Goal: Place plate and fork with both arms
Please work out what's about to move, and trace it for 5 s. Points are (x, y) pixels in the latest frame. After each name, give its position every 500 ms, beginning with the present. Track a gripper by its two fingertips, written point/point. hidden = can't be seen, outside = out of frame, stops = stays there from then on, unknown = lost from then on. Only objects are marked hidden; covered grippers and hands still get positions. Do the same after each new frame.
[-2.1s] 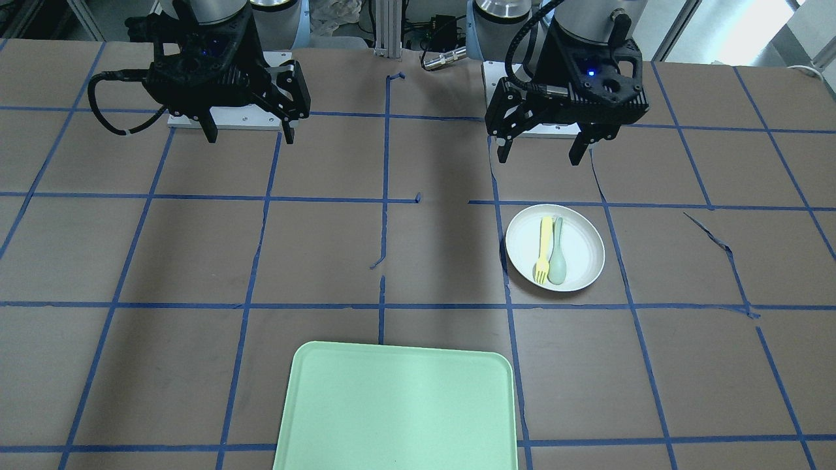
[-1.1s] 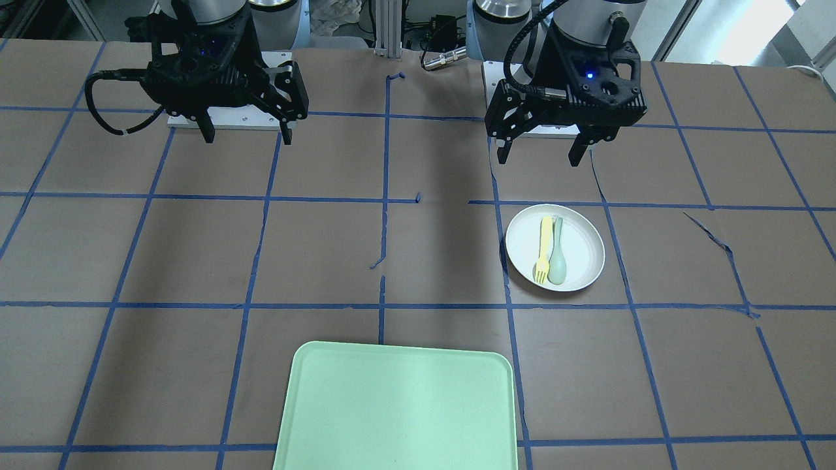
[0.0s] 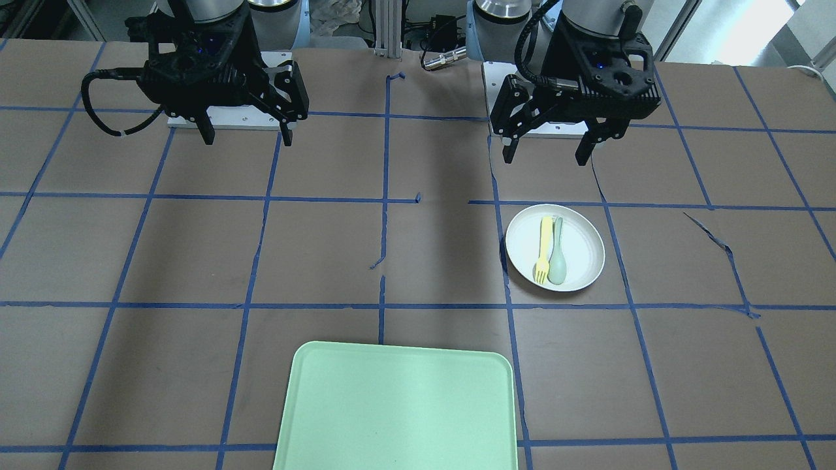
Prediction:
white round plate: (555, 248) (555, 248) (555, 248) (555, 248) (555, 248) (555, 248) (551, 255) (543, 268) (522, 302) (478, 357) (434, 409)
yellow plastic fork: (543, 249) (543, 249) (543, 249) (543, 249) (543, 249) (543, 249) (540, 256) (532, 269) (510, 303) (466, 359) (424, 412)
pale green spoon: (558, 252) (558, 252) (558, 252) (558, 252) (558, 252) (558, 252) (554, 258) (548, 270) (527, 303) (483, 355) (441, 405)
robot's left gripper: (577, 162)/(510, 159) (578, 162)/(511, 160) (577, 163)/(511, 161) (604, 195)/(542, 198) (633, 241)/(587, 248) (618, 248)/(578, 250) (607, 243)/(586, 244) (594, 255)/(589, 255) (574, 295)/(572, 295) (517, 355)/(515, 355) (483, 407)/(481, 408)

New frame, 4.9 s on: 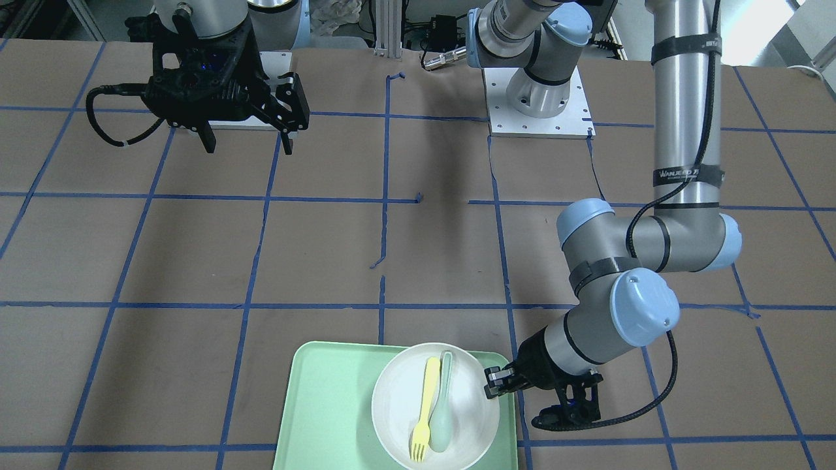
white round plate: (435, 407) (430, 418) (426, 427) stops
yellow plastic fork: (425, 410) (421, 424) (418, 436) stops
pale green spoon: (441, 403) (439, 417) (436, 430) stops
robot's left gripper: (485, 403)/(483, 403) (479, 422)/(474, 423) (523, 397)/(490, 406) (585, 280)/(530, 291) (565, 183)/(507, 188) (553, 162)/(495, 163) stops
robot's right gripper: (285, 149)/(213, 148) (285, 149)/(213, 148) (285, 149)/(213, 148) (286, 153)/(215, 152) (307, 205)/(236, 204) (389, 330)/(326, 324) (426, 398)/(372, 394) (423, 411)/(386, 409) (421, 414)/(398, 413) (426, 419)/(403, 418) (422, 418)/(407, 417)

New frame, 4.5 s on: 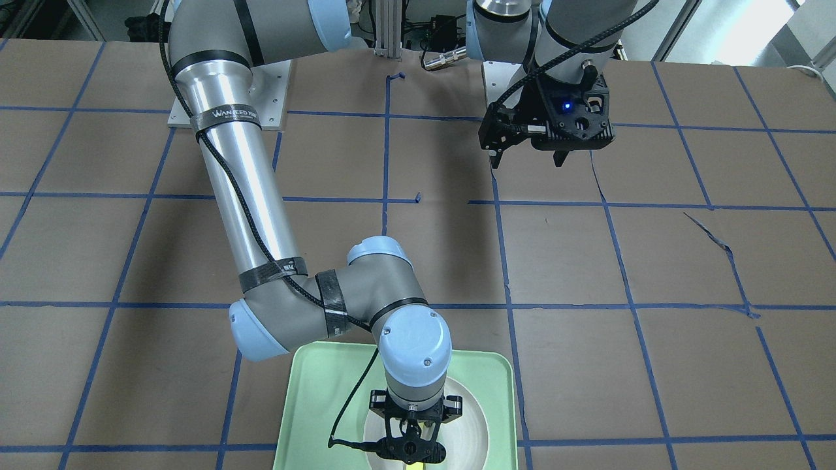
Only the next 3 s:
yellow plastic fork: (418, 436) (415, 435) (408, 434) (361, 425) (333, 419) (331, 417) (328, 414)
robot's right gripper: (426, 419)/(403, 418) (421, 418)/(407, 417) (412, 404)/(399, 404) (357, 409)/(343, 410) (336, 397)/(322, 398) (311, 359)/(265, 359) (265, 248)/(197, 245)

